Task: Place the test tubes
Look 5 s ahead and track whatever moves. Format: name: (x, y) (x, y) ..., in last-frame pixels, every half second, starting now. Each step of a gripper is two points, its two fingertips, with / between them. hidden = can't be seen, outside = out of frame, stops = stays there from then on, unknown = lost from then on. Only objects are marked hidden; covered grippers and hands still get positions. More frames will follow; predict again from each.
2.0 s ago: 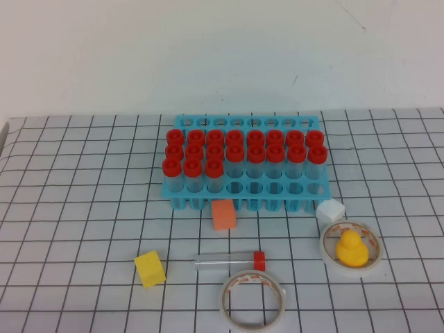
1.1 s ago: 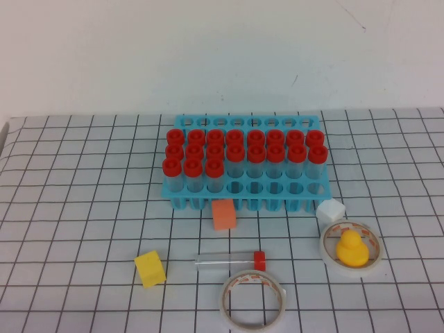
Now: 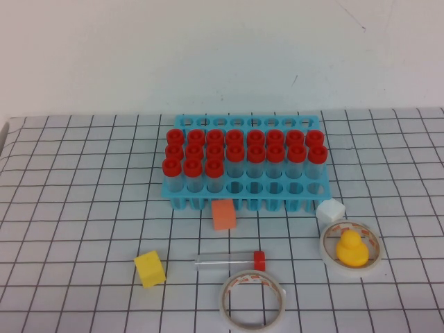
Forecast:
clear test tube with red cap: (230, 262) (230, 262) (230, 262) (230, 262) (230, 262) (230, 262) (226, 262) (220, 262) (214, 263) (214, 253) (218, 249)
white tape roll: (253, 300) (253, 300) (253, 300) (253, 300) (253, 300) (253, 300) (252, 303) (252, 306) stops
left gripper: outside outside outside (131, 273)/(101, 313) (167, 270)/(143, 306) (202, 268)/(184, 300) (203, 273)/(195, 301) (194, 280)/(198, 304) (186, 287)/(201, 307) (198, 281)/(216, 298) (209, 280)/(229, 297)

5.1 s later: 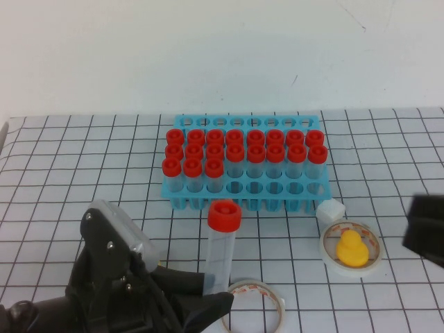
clear test tube with red cap: (220, 250) (223, 251) (223, 251) (223, 250) (224, 247) (243, 215) (269, 185) (271, 219) (282, 210) (275, 182) (267, 155)
left gripper: (210, 281)/(231, 299) (213, 283)/(234, 302) (213, 282)/(234, 301) (213, 280)/(234, 299) (212, 275)/(233, 299) (177, 252)/(196, 276) (96, 249)/(110, 262) (18, 305)/(35, 318) stops
right gripper: (412, 207)/(405, 235) (313, 199)/(303, 234) (238, 204)/(225, 236) (217, 204)/(206, 231) (218, 203)/(207, 228) (238, 171)/(225, 196) (266, 140)/(250, 167) (268, 175)/(253, 201) (278, 168)/(263, 193) (278, 145)/(260, 164) (278, 122)/(257, 135)

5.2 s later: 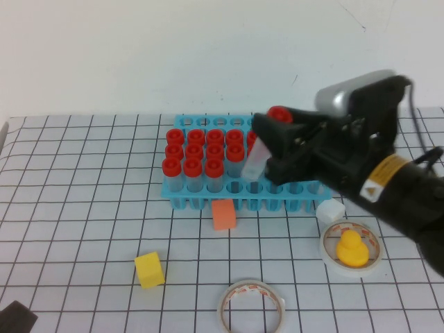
clear test tube with red cap: (264, 144) (253, 151) (241, 158) (236, 161) (236, 162) (235, 162) (234, 165) (234, 171) (234, 174) (234, 178) (234, 180)
right gripper: (277, 112)/(255, 123) (262, 123)/(240, 132) (247, 133)/(225, 141) (241, 138)/(219, 146) (241, 138)/(219, 146) (242, 139)/(220, 148) (239, 142)/(216, 151) (241, 147)/(218, 156) (241, 149)/(219, 158) (280, 120)/(272, 157) (340, 109)/(354, 180)

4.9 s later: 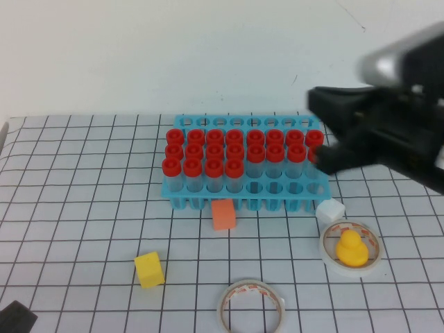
left gripper: (18, 305)/(35, 318) (18, 305)/(35, 318) (18, 305)/(35, 318) (18, 305)/(35, 318) (18, 305)/(35, 318) (18, 305)/(35, 318) (18, 305)/(35, 318) (18, 305)/(35, 318) (16, 315)/(30, 323) (14, 326)/(24, 328) outside

